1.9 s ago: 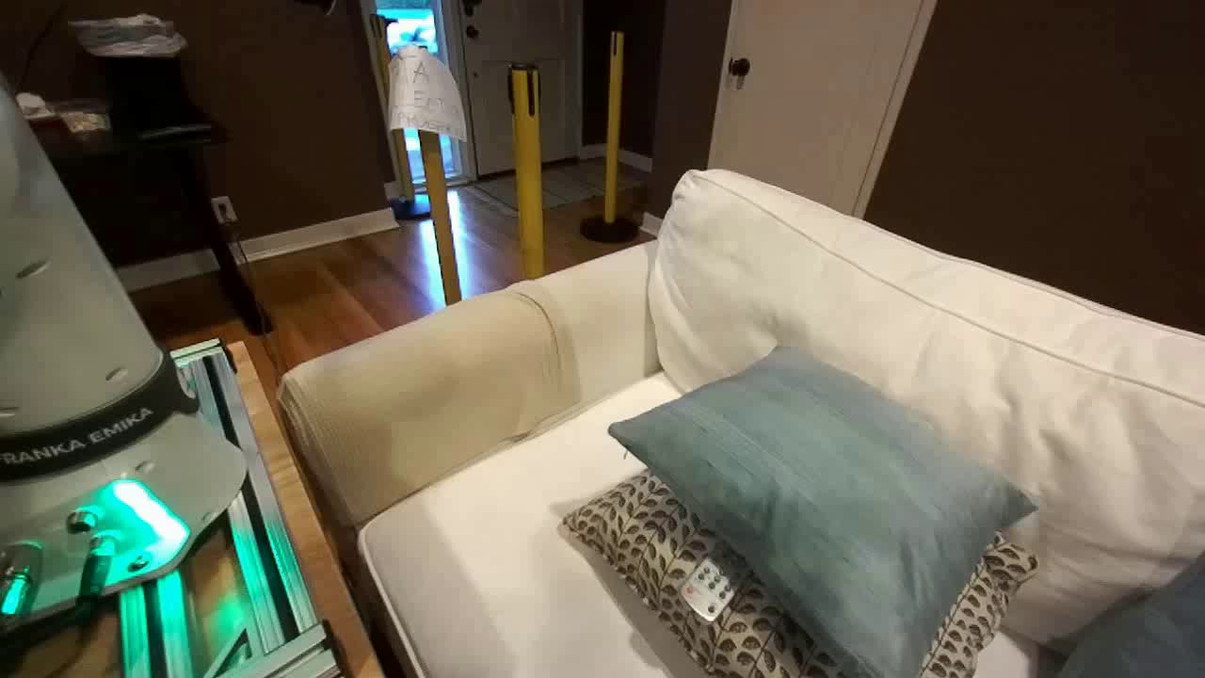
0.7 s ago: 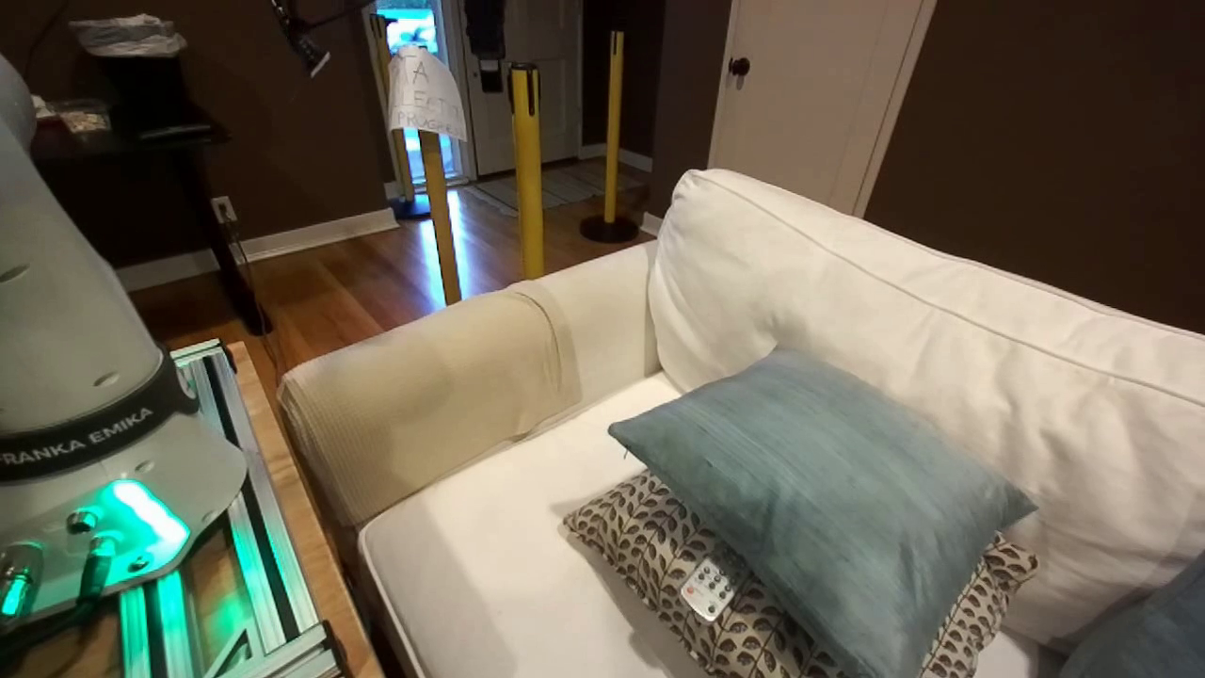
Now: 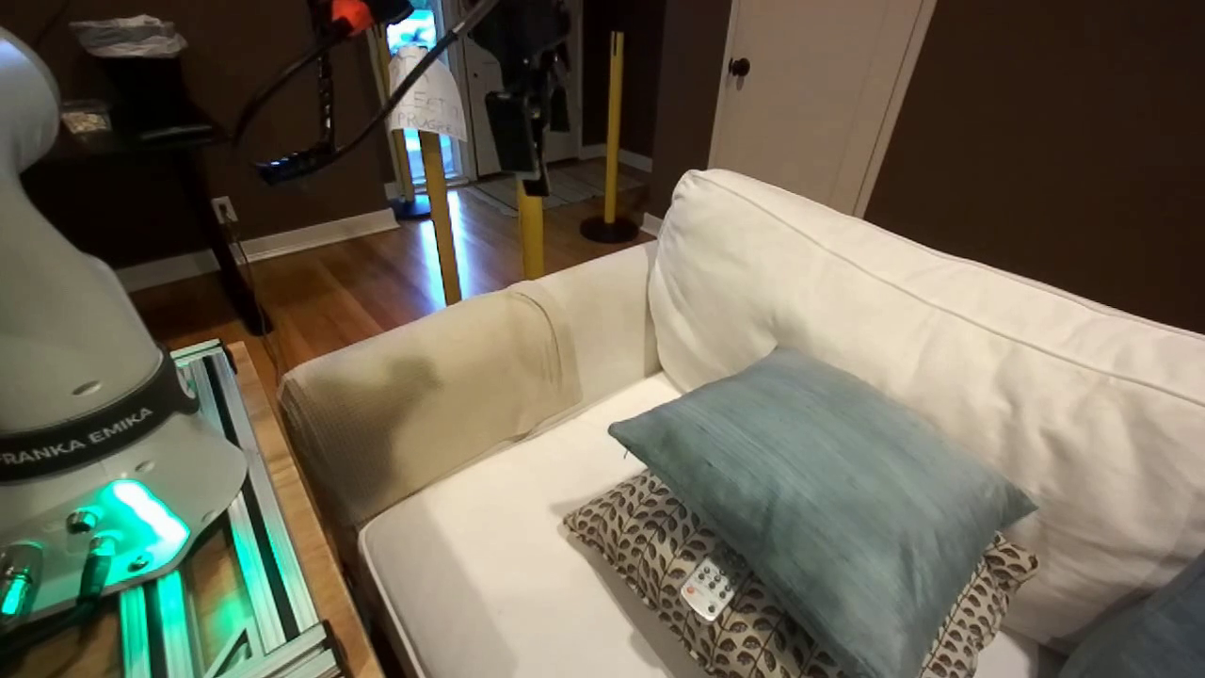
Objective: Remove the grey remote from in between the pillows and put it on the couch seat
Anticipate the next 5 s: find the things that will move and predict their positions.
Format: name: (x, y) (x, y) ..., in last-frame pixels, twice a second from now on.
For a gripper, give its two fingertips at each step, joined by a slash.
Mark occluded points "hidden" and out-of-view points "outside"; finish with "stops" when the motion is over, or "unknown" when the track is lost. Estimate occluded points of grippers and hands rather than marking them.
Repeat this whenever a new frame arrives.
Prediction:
gripper: (541, 194)/(559, 135) (494, 296)/(503, 235) (491, 316)/(501, 255) (553, 373)/(530, 311) (613, 476)/(568, 407) (677, 560)/(629, 480) (681, 579)/(634, 497) (690, 582)/(637, 509) (709, 614)/(655, 544) (724, 648)/(668, 578) (741, 643)/(684, 578)

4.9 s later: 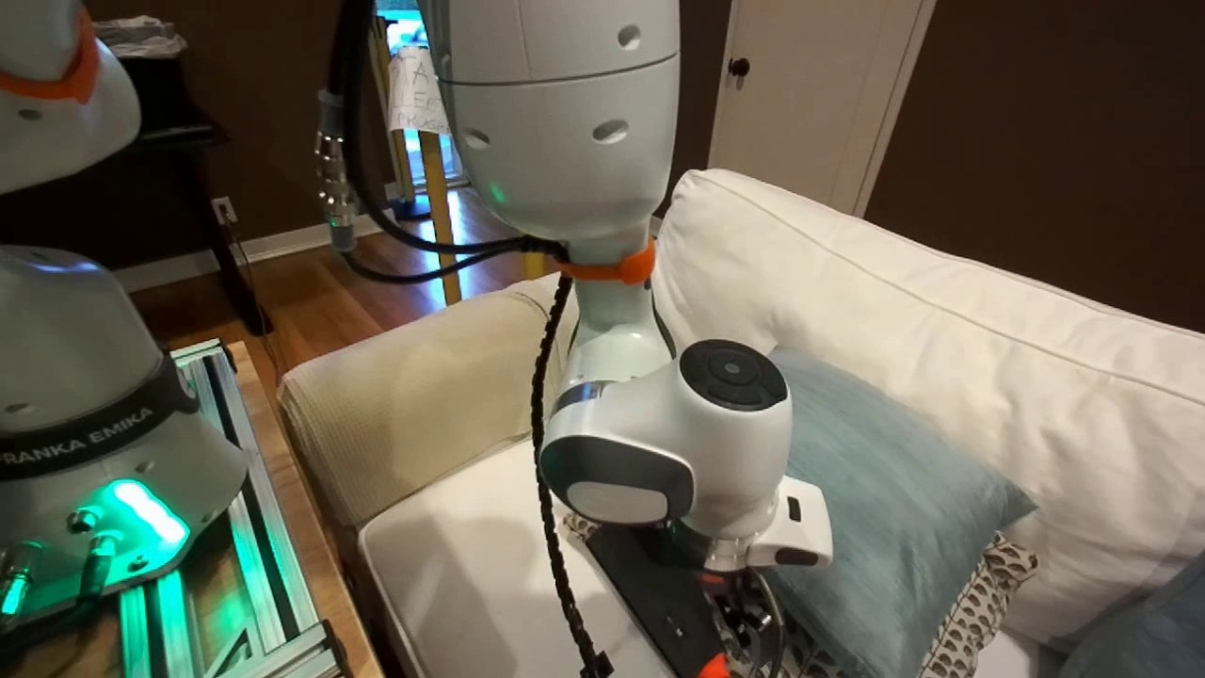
grey remote: (723, 573) (723, 573) (724, 573) (726, 574) (724, 575) (720, 579) (715, 596) (723, 636) hidden hidden hidden
gripper: (738, 647)/(681, 580) (739, 627)/(683, 565) (725, 611)/(692, 575) (712, 616)/(682, 580) (696, 625)/(668, 586) (684, 617)/(665, 574) (678, 624)/(669, 577) (656, 646)/(661, 596) outside/(649, 637) outside/(634, 657) outside/(642, 651)

